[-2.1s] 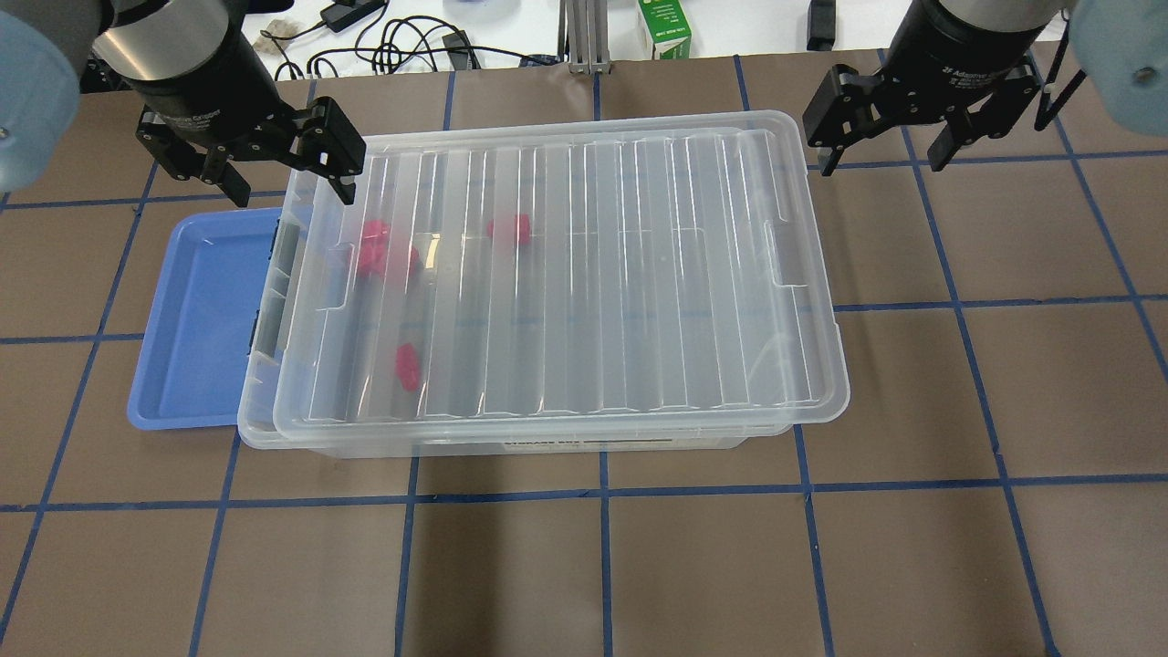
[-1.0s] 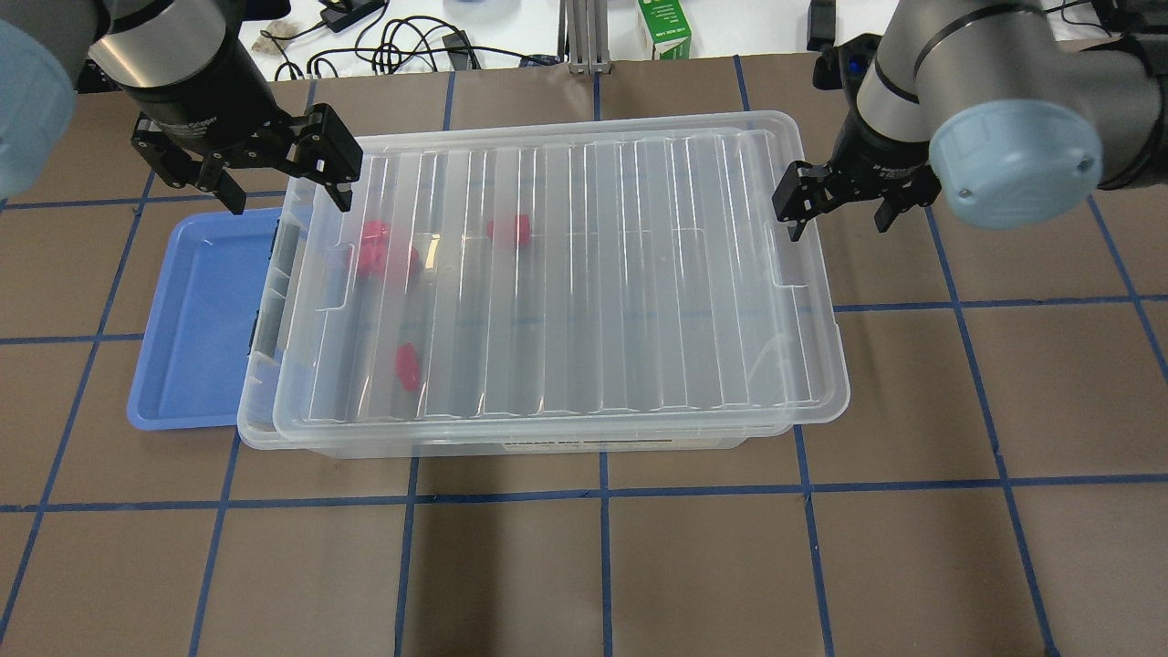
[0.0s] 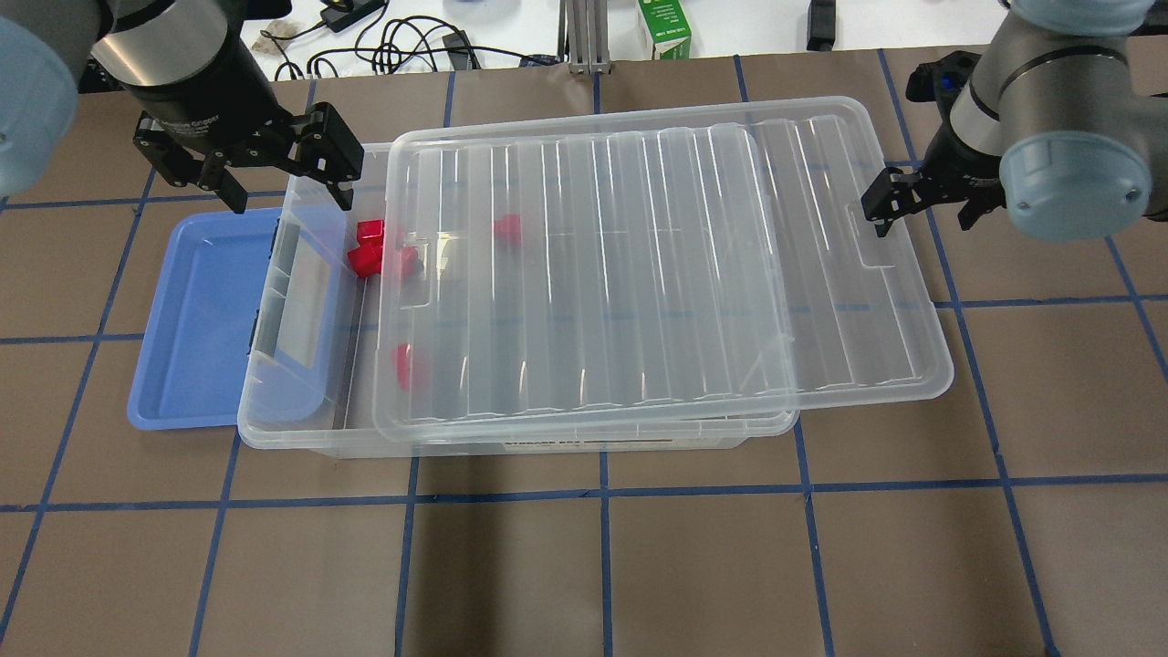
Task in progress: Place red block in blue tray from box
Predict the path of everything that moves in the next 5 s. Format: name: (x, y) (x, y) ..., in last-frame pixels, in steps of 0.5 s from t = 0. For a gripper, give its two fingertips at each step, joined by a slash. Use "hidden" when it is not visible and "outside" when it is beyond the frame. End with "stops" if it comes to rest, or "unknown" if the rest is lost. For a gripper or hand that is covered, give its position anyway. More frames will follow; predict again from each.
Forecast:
clear plastic lid: (644, 261) (669, 258) (694, 255) (708, 253) stops
robot's left gripper: (249, 206)/(346, 203) (250, 204)/(347, 200) (250, 203)/(347, 199) (248, 202)/(345, 198) (247, 202)/(343, 198) (254, 209)/(349, 205) (314, 273)/(393, 271) (335, 313)/(407, 306) (346, 332)/(414, 322) (356, 358)/(422, 347) (365, 369)/(426, 359)
robot's right gripper: (879, 230)/(957, 224) (922, 227)/(1001, 222) (943, 228)/(1023, 225) (949, 227)/(1030, 224) (969, 204)/(1057, 201) (962, 166)/(1065, 162) (817, 178)/(917, 175) (798, 181)/(898, 178) stops

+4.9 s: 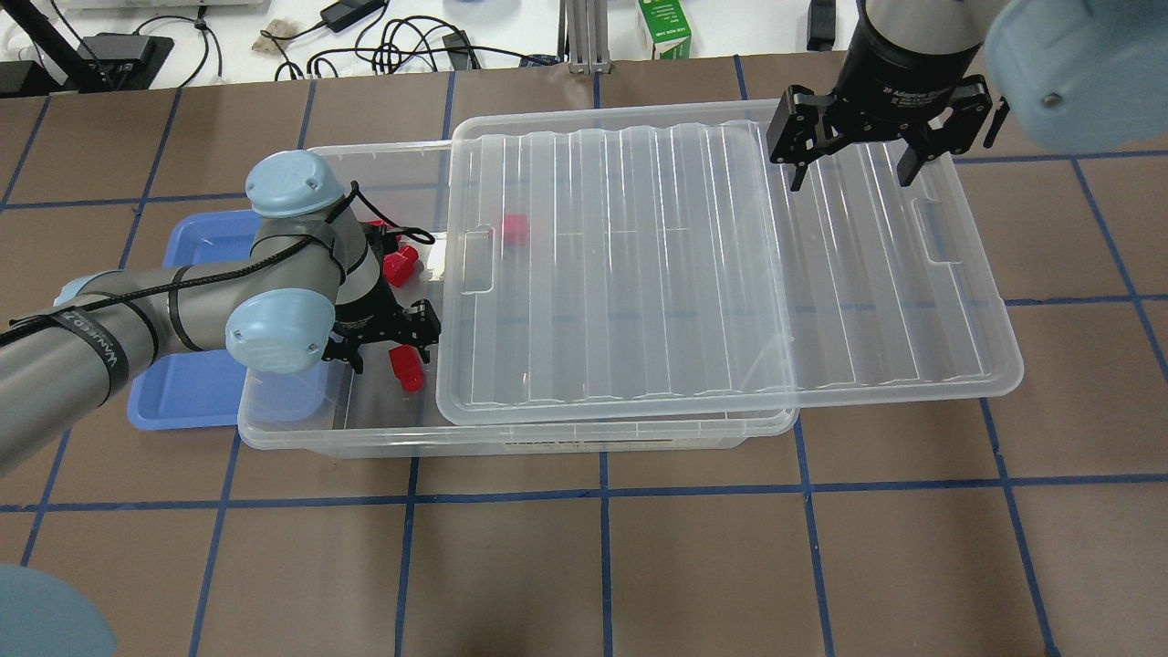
clear plastic lid: (710, 252) (710, 252) (710, 252) (710, 252) (710, 252) (710, 252) (710, 252) (710, 252) (710, 252) (668, 253) (622, 255)
red block: (407, 367) (407, 367) (407, 367) (396, 357) (349, 295) (230, 244) (188, 290) (214, 329) (230, 333) stops
robot's left gripper: (363, 368)/(426, 358) (372, 370)/(427, 360) (393, 374)/(432, 363) (391, 362)/(414, 355) (348, 295)/(374, 289) (233, 245)/(260, 241) (184, 289)/(206, 288) (214, 327)/(234, 326) (205, 322)/(244, 320) (148, 255)/(216, 248) (111, 225)/(190, 219)
robot's right gripper: (798, 181)/(898, 178) (798, 181)/(898, 178) (798, 182)/(897, 178) (857, 174)/(954, 164) (965, 182)/(1060, 176) (952, 215)/(1033, 206) (960, 221)/(1038, 213) (1000, 223)/(1076, 212) (988, 255)/(1059, 247) (934, 255)/(1001, 246) (879, 249)/(945, 236)

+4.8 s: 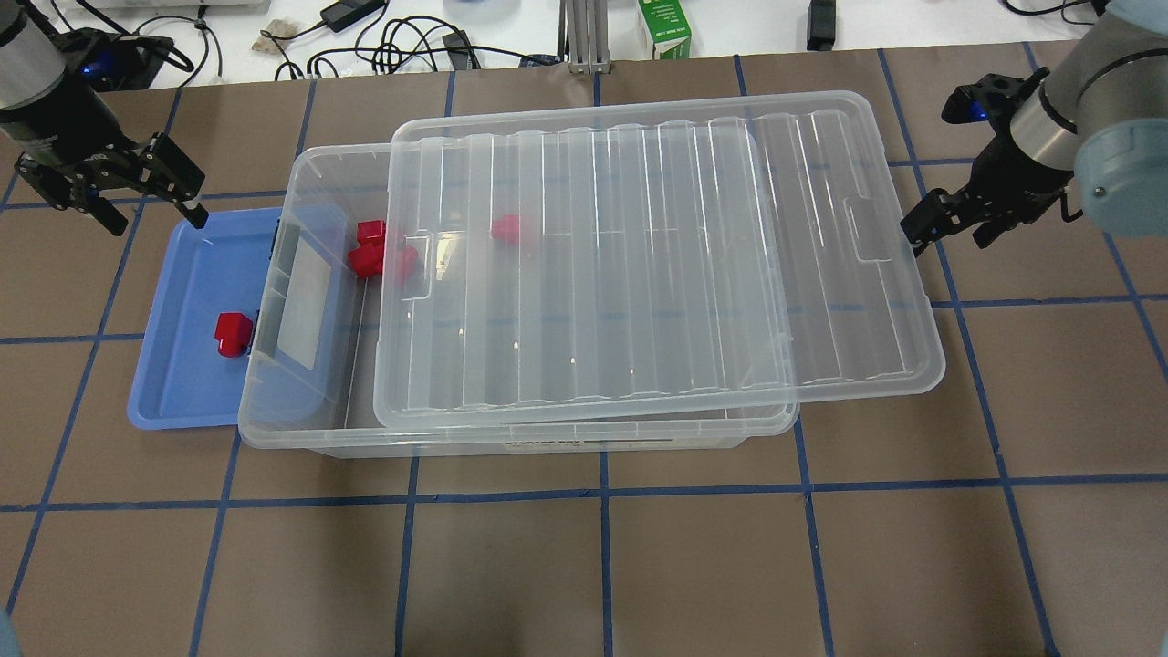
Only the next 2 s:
clear plastic lid: (644, 254) (600, 256) (569, 258) stops
robot's left gripper: (126, 232)/(201, 225) (118, 216)/(202, 215) (150, 196)/(244, 212) (211, 192)/(305, 208) (222, 171)/(317, 180)
robot's right gripper: (909, 253)/(975, 242) (851, 245)/(918, 231) (826, 241)/(892, 227) (839, 195)/(909, 179) (845, 140)/(933, 126)

